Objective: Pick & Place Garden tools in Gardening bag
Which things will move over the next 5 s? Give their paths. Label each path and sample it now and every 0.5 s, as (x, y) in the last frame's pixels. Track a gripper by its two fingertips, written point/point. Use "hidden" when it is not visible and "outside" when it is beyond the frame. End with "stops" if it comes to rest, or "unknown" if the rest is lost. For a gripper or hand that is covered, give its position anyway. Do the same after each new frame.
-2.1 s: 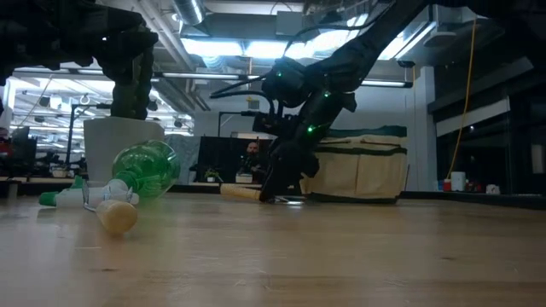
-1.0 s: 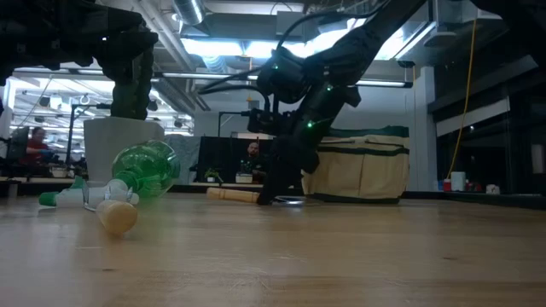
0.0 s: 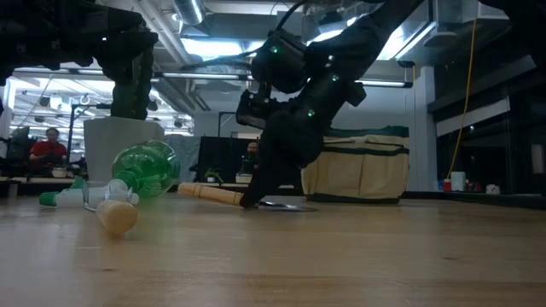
wooden-handled trowel: (242, 200) (229, 191) (218, 179) (208, 167) (190, 141) (160, 92) (143, 65) (143, 64) (185, 50) (235, 35) (275, 39)
robot's right gripper: (246, 189)/(246, 190) (236, 179)/(235, 181) (231, 174)/(231, 177) (205, 147)/(206, 152) (191, 129)/(194, 136) (153, 63)/(156, 72) (137, 38)/(142, 47) (140, 43)/(145, 51) (182, 35)/(184, 42) (236, 23)/(236, 28) (279, 26)/(278, 30)

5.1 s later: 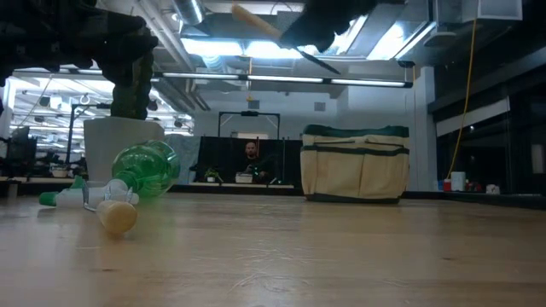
wooden-handled trowel: (283, 40) (293, 48) (288, 42) (284, 48) (291, 64) (295, 75) (304, 82) (328, 79) (340, 91) (340, 102) (343, 110)
robot's right gripper: (282, 30)/(282, 34) (292, 37)/(290, 40) (284, 27)/(283, 31) (279, 34)/(278, 38) (287, 53)/(287, 57) (295, 68)/(296, 71) (301, 77)/(302, 79) (331, 75)/(332, 77) (341, 88)/(342, 89) (339, 98)/(340, 99) (342, 105)/(342, 106)

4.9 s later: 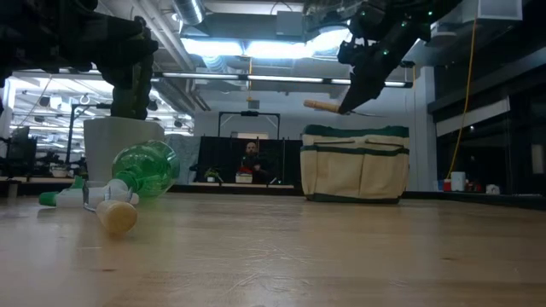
robot's right gripper: (341, 104)/(342, 105) (344, 106)/(345, 107) (345, 106)/(346, 108) (345, 107)/(346, 109) (344, 105)/(346, 108) (342, 102)/(344, 106) (337, 76)/(338, 82) (335, 62)/(335, 69) (330, 52)/(328, 61) (326, 48)/(323, 57) (323, 37)/(319, 48)

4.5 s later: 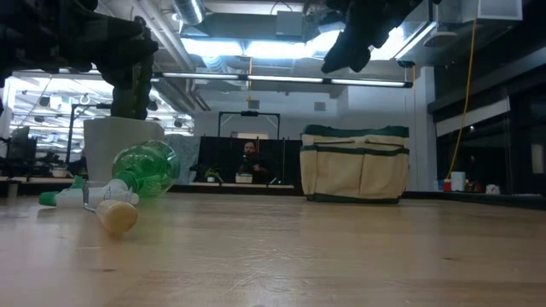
robot's right gripper: (326, 48)/(323, 57) (323, 37)/(319, 48) (323, 37)/(318, 48) (324, 41)/(320, 49) (312, 40)/(308, 48) (297, 25)/(295, 30) (282, 16)/(280, 21) (254, 16)/(253, 21) (250, 11)/(246, 23) (218, 26)/(215, 46) outside/(191, 16)

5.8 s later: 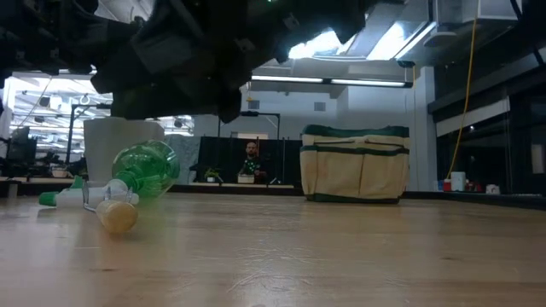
wooden-handled hand rake: (112, 210) (112, 210) (113, 211) (120, 210) (118, 208) (112, 208) (108, 207) (102, 207) (99, 206) (106, 164) (126, 90)
robot's right gripper: (100, 53)/(127, 88) (87, 101)/(120, 126) (94, 164)/(128, 174) (128, 193)/(155, 189) (136, 196)/(157, 193) (144, 196)/(152, 195) (130, 192)/(138, 192) (121, 187)/(129, 188) (116, 183)/(125, 185) (133, 133)/(140, 137) (152, 67)/(157, 76)

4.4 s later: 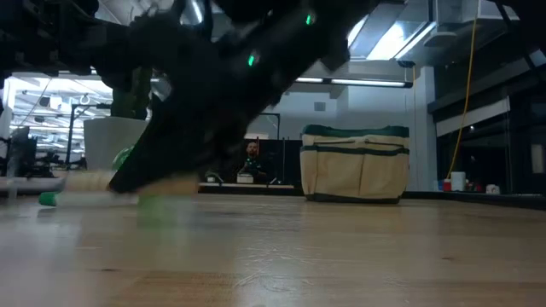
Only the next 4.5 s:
wooden-handled hand rake: (102, 182) (120, 90) (151, 92) (218, 49) (284, 5) (307, 27) (329, 49) (352, 72) (342, 60) (339, 56)
robot's right gripper: (123, 158)/(131, 161) (150, 71)/(155, 79) (177, 70)/(181, 80) (241, 12)/(242, 22) outside/(300, 0) (347, 3)/(344, 10) (339, 11)/(337, 17) (360, 60)/(360, 64) (338, 37)/(338, 43) (346, 43)/(347, 49)

